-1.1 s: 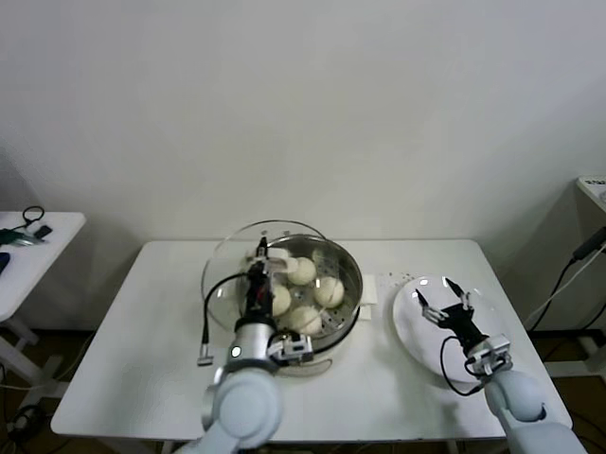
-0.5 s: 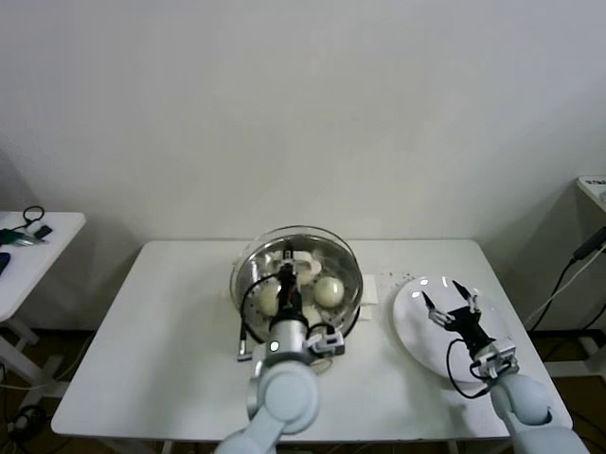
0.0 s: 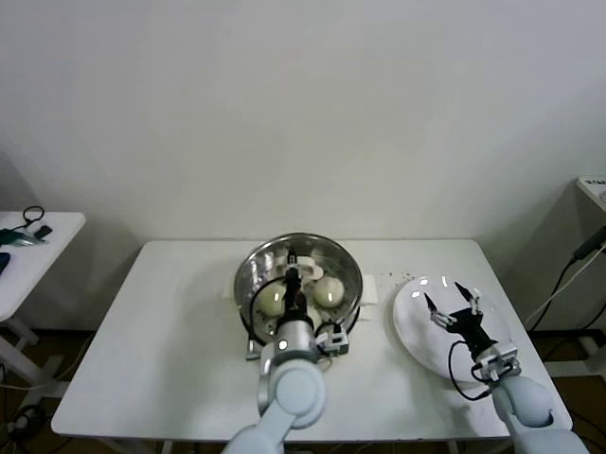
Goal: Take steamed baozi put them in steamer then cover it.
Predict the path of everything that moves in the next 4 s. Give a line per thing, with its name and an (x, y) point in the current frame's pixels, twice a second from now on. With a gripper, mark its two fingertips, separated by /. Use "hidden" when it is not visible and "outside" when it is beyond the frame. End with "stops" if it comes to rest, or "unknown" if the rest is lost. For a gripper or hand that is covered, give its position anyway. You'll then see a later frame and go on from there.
robot's left gripper: (291, 247)/(292, 249) (295, 248)/(295, 251) (295, 249)/(295, 252) (294, 250)/(294, 258) (281, 245)/(286, 270) (246, 250)/(259, 278) (160, 265)/(196, 285) (125, 299)/(171, 303) (114, 317)/(160, 316)

